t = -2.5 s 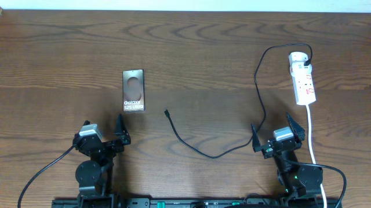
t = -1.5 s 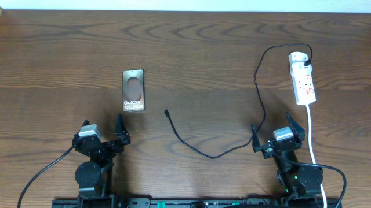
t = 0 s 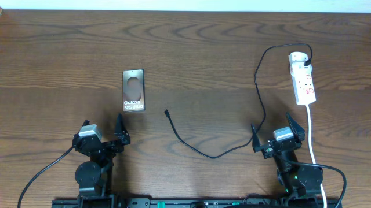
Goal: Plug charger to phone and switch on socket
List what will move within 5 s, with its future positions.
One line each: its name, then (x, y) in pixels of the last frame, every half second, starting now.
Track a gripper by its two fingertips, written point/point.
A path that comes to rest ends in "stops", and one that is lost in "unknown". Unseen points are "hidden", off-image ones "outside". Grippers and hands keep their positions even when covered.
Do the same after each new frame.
robot's left gripper: (89, 121)/(119, 116) (89, 121)/(119, 116) (89, 121)/(119, 116) (89, 121)/(119, 116) (89, 121)/(119, 116) (89, 121)/(119, 116) (87, 121)/(117, 115) (90, 118)/(119, 113) (89, 98)/(120, 94) (93, 93)/(123, 89) (93, 87)/(123, 82)
robot's right gripper: (252, 125)/(284, 114) (253, 125)/(284, 114) (253, 125)/(284, 114) (253, 125)/(284, 114) (253, 125)/(284, 114) (253, 125)/(284, 114) (253, 125)/(284, 114) (253, 124)/(284, 114) (257, 120)/(291, 110) (255, 108)/(287, 96) (248, 93)/(278, 78)

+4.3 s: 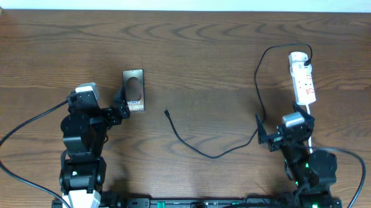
robot's left gripper: (91, 92)/(121, 88) (93, 88)/(122, 83) (94, 85)/(124, 79) (96, 80)/(125, 76) (96, 79)/(125, 76) (92, 78)/(122, 75) (106, 83)/(134, 82) (115, 90)/(141, 90) (117, 90)/(142, 91) (121, 91)/(146, 92) (122, 93)/(147, 94)
robot's right gripper: (257, 115)/(290, 104) (250, 99)/(281, 84) (244, 89)/(272, 75) (242, 85)/(269, 71) (242, 86)/(269, 73) (255, 77)/(286, 72) (252, 72)/(282, 69) stops

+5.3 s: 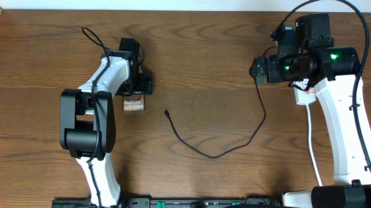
Galaxy S25 Ultra phone: (133, 91) (134, 91) (136, 91) (144, 92) (143, 91) (144, 91) (144, 92) (151, 95) (159, 97) (164, 98) (167, 99)
robot's left gripper: (122, 92)/(147, 92) (126, 93)/(150, 93) (127, 93)/(150, 92) (134, 94)/(157, 93) (135, 94)/(155, 85) (136, 93)/(153, 86) (137, 94)/(154, 87) (143, 95)/(161, 91) (148, 97)/(167, 94) (159, 99)/(177, 99) (159, 98)/(178, 98)

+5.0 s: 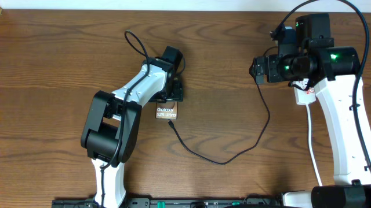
Galaxy S25 Ultra phone: (167, 99) (174, 100) (176, 97) (176, 97) (176, 97) (176, 97) (175, 98) (175, 99) (175, 99) (175, 96) (175, 96)
robot's left gripper: (159, 98)/(178, 98) (166, 98)/(184, 99) (167, 97)/(185, 96) (167, 97)/(185, 96) (167, 97)/(185, 96) (167, 97)/(185, 96) (167, 98)/(185, 96) (167, 98)/(185, 97) (166, 99)/(184, 98) (167, 95)/(185, 93) (166, 95)/(185, 93)

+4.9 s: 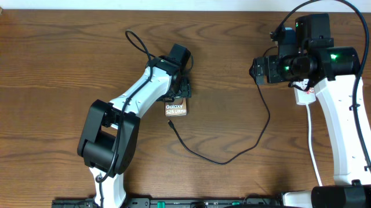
Galaxy S25 Ultra phone: (175, 95) (175, 96) (176, 97) (177, 98) (178, 96) (182, 94) (182, 91) (186, 89) (190, 85) stops
robot's left gripper: (166, 95)/(185, 93) (167, 95)/(185, 94) (167, 97)/(186, 94) (168, 98)/(186, 93) (170, 97)/(187, 90) (177, 94)/(193, 86) (175, 92)/(190, 82) (180, 94)/(192, 80) (188, 94)/(194, 75) (193, 92)/(198, 73) (185, 91)/(189, 72)
robot's right gripper: (251, 72)/(281, 69) (250, 72)/(280, 69) (250, 72)/(279, 69) (250, 72)/(279, 69) (250, 70)/(279, 70) (248, 71)/(276, 71) (247, 71)/(276, 71) (247, 69)/(276, 70) (247, 69)/(276, 70) (246, 68)/(275, 70) (229, 67)/(248, 70)

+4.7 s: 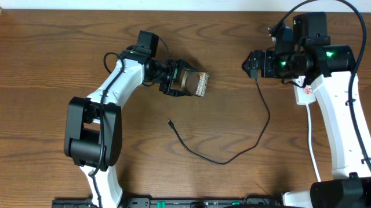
Galaxy S25 Ultra phone: (190, 82) (188, 86) (186, 87) (186, 86) (188, 88) (189, 91) (190, 94) (190, 96) (192, 91) (199, 81) (203, 62)
robot's left gripper: (191, 91)/(196, 72) (183, 92)/(188, 74) (180, 100)/(185, 83) (182, 94)/(187, 75) (184, 94)/(190, 76) (184, 94)/(190, 76) (185, 94)/(190, 76) (189, 85)/(189, 84) (174, 76)/(174, 75) (171, 77)/(171, 76) (175, 75)/(184, 63)
robot's right gripper: (243, 66)/(269, 67) (212, 72)/(230, 74) (201, 82)/(219, 83) (191, 87)/(206, 87) (186, 87)/(197, 86) (188, 86)/(195, 86) (189, 85)/(193, 85) (192, 86)/(192, 86) (201, 80)/(201, 80) (204, 73)/(204, 73) (217, 52)/(217, 53)

